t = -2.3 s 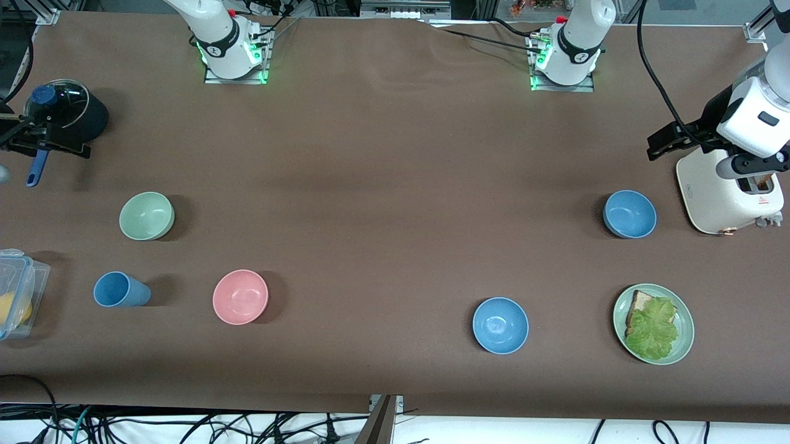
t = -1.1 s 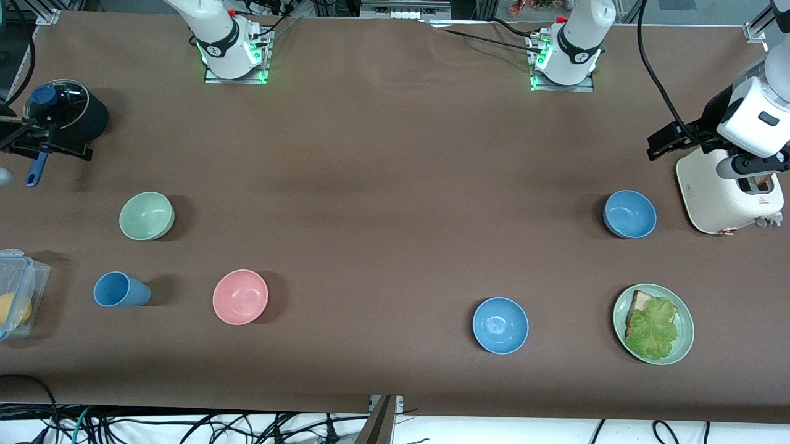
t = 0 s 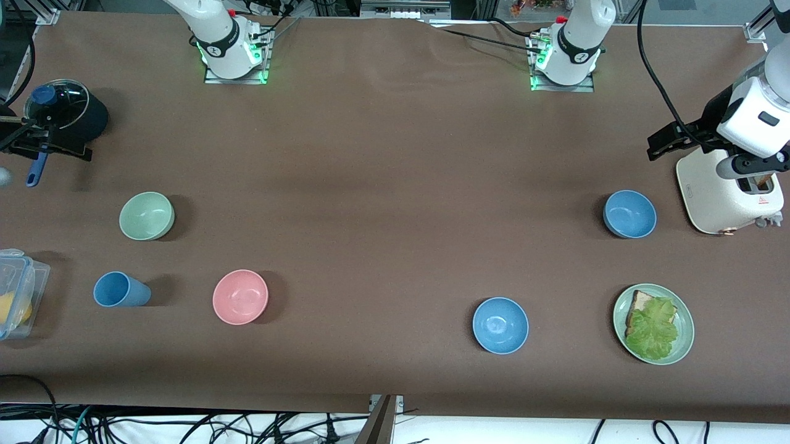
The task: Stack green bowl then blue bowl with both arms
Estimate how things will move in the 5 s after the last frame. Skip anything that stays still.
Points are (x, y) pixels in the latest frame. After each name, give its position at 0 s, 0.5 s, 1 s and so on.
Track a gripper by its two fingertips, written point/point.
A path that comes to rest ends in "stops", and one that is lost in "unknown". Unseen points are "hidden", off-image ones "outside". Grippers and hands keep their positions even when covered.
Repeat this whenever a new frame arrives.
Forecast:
robot's left gripper: (651, 155)/(700, 148) (651, 155)/(700, 148) (651, 155)/(700, 148) (651, 155)/(700, 148) (653, 155)/(702, 148) (650, 155)/(699, 147) (650, 154)/(698, 147) (647, 154)/(696, 147) (647, 154)/(696, 147) (653, 164)/(700, 155) (647, 178)/(691, 172)
robot's right gripper: (39, 155)/(88, 156) (39, 155)/(87, 156) (39, 156)/(88, 157) (38, 174)/(82, 179) (57, 206)/(91, 208) (82, 217)/(111, 220) (103, 216)/(130, 218) (112, 211)/(138, 214) (117, 211)/(138, 213) (130, 212)/(131, 212) (116, 218)/(117, 218)

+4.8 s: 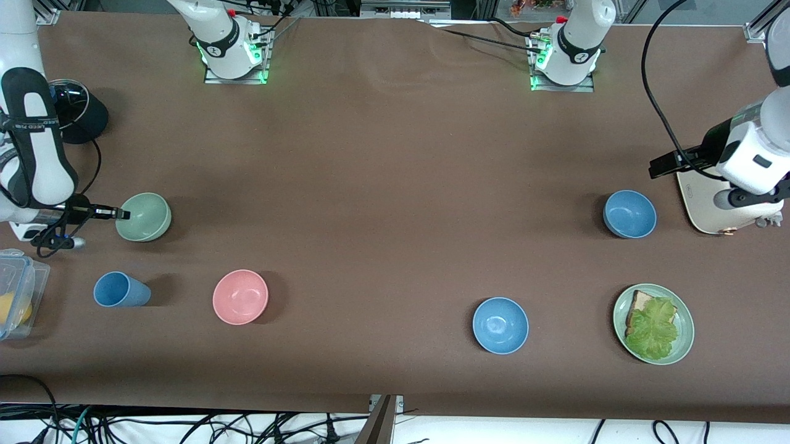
green bowl: (143, 217) (140, 226) (203, 232) (284, 226) (349, 224) (396, 218) (419, 213) (436, 200) stops
blue bowl: (630, 215) (630, 215) (630, 215) (630, 215) (630, 215) (629, 214) (628, 209) (622, 207) (613, 202) (559, 203) (497, 200)
robot's left gripper: (651, 173)/(697, 165) (665, 183)/(708, 179) (676, 193)/(716, 189) (666, 201)/(702, 199) (646, 204)/(680, 202) (638, 208)/(664, 207) (640, 209)/(646, 209) (643, 209)/(646, 209) (634, 207)/(637, 207) (580, 211)/(583, 212) (512, 204)/(515, 205)
robot's right gripper: (126, 216)/(127, 216) (122, 224)/(123, 224) (184, 225)/(185, 226) (265, 214)/(266, 214) (330, 212)/(331, 213) (379, 204)/(380, 205) (403, 200)/(404, 200) (418, 188)/(419, 188) (419, 187)/(424, 190) (389, 190)/(417, 204) (278, 212)/(315, 219)

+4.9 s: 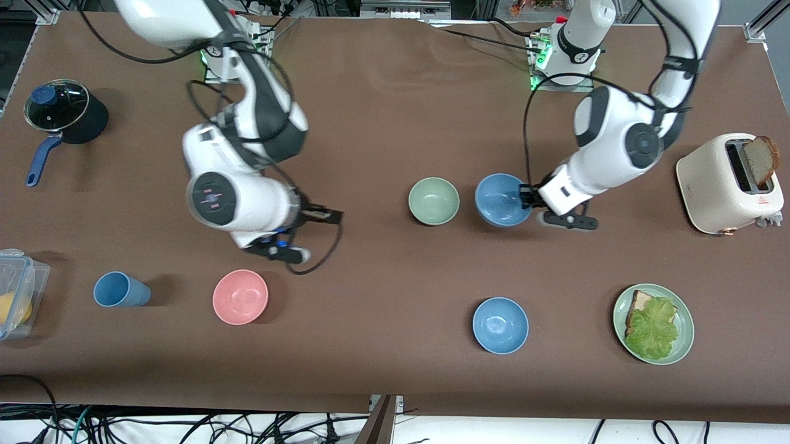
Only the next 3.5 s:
blue bowl: (504, 200) (462, 201) (438, 199) stops
robot's left gripper: (523, 205)/(526, 206) (467, 204)/(470, 204) (457, 200)/(460, 200) (455, 192)/(457, 192) (454, 193)/(456, 193) (442, 196)/(465, 196) (502, 208)/(534, 204) (593, 175)/(635, 172)
robot's right gripper: (298, 209)/(335, 216) (172, 219)/(209, 223) (94, 207)/(132, 209) (34, 187)/(83, 189) (23, 174)/(73, 176) stops

